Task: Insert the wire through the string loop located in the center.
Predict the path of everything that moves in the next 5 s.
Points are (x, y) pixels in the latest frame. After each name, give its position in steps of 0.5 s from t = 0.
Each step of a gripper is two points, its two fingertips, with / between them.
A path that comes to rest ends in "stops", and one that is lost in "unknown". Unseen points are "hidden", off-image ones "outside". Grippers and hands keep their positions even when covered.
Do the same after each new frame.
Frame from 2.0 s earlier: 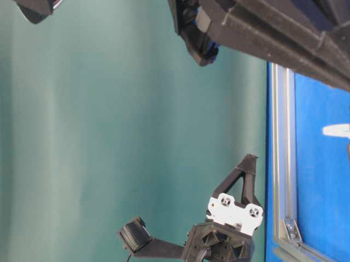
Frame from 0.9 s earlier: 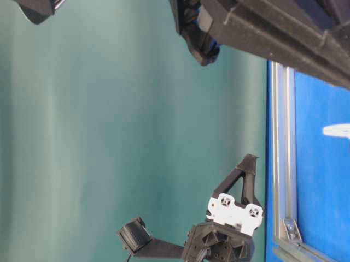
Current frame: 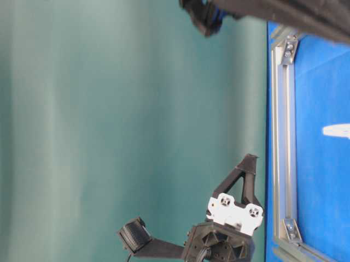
black wire with USB plug: hidden (345, 44) (333, 58) (321, 73) (314, 77) (315, 77) (316, 77) (316, 77) (316, 77) (324, 77) (331, 97)
right gripper: outside outside outside (318, 29)/(311, 34) (316, 34)/(308, 39) (317, 34)/(309, 39) (317, 34)/(310, 39) (318, 34)/(310, 39) (318, 34)/(310, 39) (324, 33)/(317, 38) (333, 60)/(326, 65)

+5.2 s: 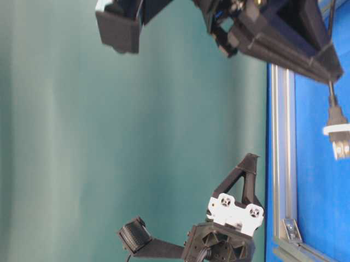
black wire with USB plug: (334, 109) (335, 127) (335, 134) stops
left gripper: (255, 156)/(253, 154) (255, 156)/(253, 154) (255, 156)/(253, 154) (261, 155)/(258, 154) (291, 159)/(286, 157) (309, 165)/(303, 163) (327, 173)/(305, 165) (342, 177)/(312, 165) (346, 178)/(319, 163) (348, 178)/(326, 161) (349, 179)/(334, 159)
right gripper: (338, 76)/(330, 81) (340, 105)/(332, 110) (341, 116)/(333, 121) stops

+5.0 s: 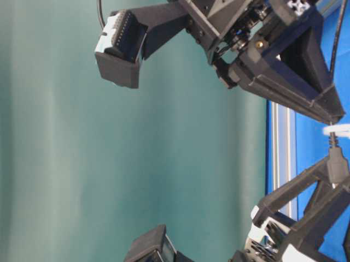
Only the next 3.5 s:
black wire with USB plug: (332, 134) (332, 134) (332, 134) (330, 134) (330, 134) (329, 134) (329, 142) (334, 172)
left gripper: (349, 179)/(334, 159) (349, 170)/(335, 157) (347, 160)/(337, 155) (346, 156)/(337, 153) (346, 156)/(337, 153) (345, 156)/(336, 153) (345, 171)/(337, 168) outside
right gripper: (340, 117)/(331, 122) (339, 118)/(331, 122) (339, 118)/(330, 122) (337, 118)/(329, 122) (343, 114)/(324, 123) (349, 108)/(317, 124) stops

